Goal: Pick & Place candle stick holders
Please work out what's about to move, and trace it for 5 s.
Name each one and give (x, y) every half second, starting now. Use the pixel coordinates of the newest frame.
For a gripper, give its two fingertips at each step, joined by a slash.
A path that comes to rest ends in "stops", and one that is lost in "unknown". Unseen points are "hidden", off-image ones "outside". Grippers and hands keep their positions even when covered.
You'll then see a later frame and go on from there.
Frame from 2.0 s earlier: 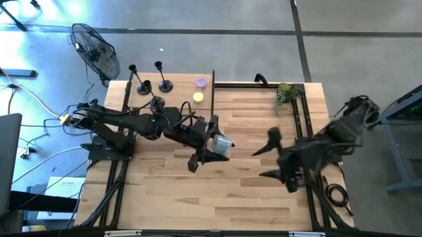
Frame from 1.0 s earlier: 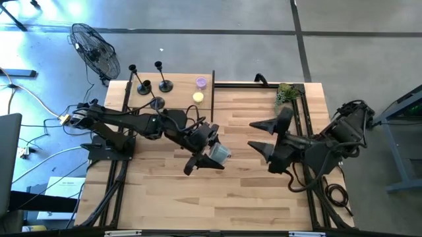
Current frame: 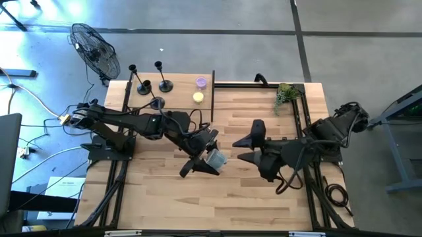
blue candle in glass jar: (216, 159) (216, 160) (215, 161) (215, 162) (216, 165) (214, 164) (215, 163) (210, 163) (210, 161) (211, 158) (195, 102)
robot's left gripper: (226, 165)/(219, 175) (225, 165)/(219, 175) (225, 166)/(218, 176) (224, 166)/(217, 177) (225, 169)/(218, 179) (224, 170)/(217, 180) (223, 171)/(217, 180) (223, 171)/(217, 180) (224, 168)/(218, 178) (225, 163)/(219, 173) (202, 92)/(211, 98)
robot's right gripper: (238, 157)/(233, 146) (238, 151)/(234, 140) (236, 150)/(231, 138) (235, 165)/(229, 157) (230, 168)/(221, 160) (225, 167)/(216, 159) (224, 164)/(215, 156) (224, 158)/(216, 151) (228, 149)/(223, 141) (256, 133)/(261, 119) (314, 147)/(314, 122)

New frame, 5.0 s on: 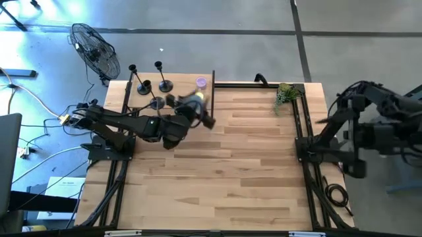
robot's left gripper: (202, 92)/(211, 98) (175, 83)/(185, 84) (178, 92)/(187, 93) (179, 95)/(188, 96) (181, 91)/(190, 92) (181, 90)/(192, 91) (181, 89)/(196, 91) (182, 82)/(199, 86) (189, 88)/(205, 100) (176, 91)/(189, 102) (145, 72)/(145, 72)
robot's right gripper: (314, 147)/(314, 122) (330, 167)/(322, 142) (327, 161)/(321, 137) (324, 153)/(319, 128) (322, 154)/(316, 129) (322, 154)/(316, 130) (324, 158)/(317, 133) (326, 163)/(318, 139) (344, 185)/(327, 161) (334, 183)/(325, 158) (334, 114)/(334, 113)

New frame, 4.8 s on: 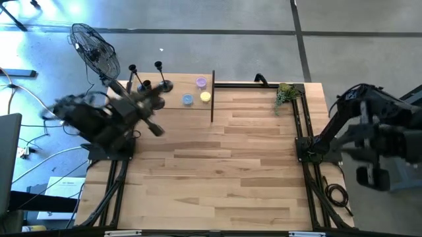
robot's left gripper: (166, 86)/(167, 87) (112, 59)/(112, 59) (132, 117)/(132, 117) (143, 141)/(143, 141) (148, 159)/(148, 159) (152, 165)/(152, 165) (154, 162)/(154, 162) (156, 161)/(156, 161) (156, 161)/(156, 161) (158, 156)/(158, 156) (160, 153)/(160, 153)
robot's right gripper: (333, 151)/(332, 146) (339, 74)/(339, 74) (312, 116)/(312, 116) (295, 135)/(295, 135) (290, 149)/(290, 149) (285, 156)/(285, 156) (276, 156)/(276, 156) (266, 148)/(266, 148) (264, 141)/(264, 141) (265, 138)/(265, 138) (265, 131)/(265, 131)

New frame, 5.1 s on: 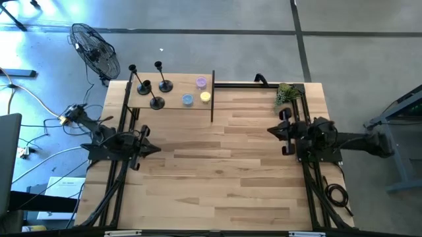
robot's left gripper: (161, 152)/(161, 152) (164, 148)/(164, 148) (165, 144)/(165, 144) (165, 145)/(165, 145) (166, 143)/(166, 143) stops

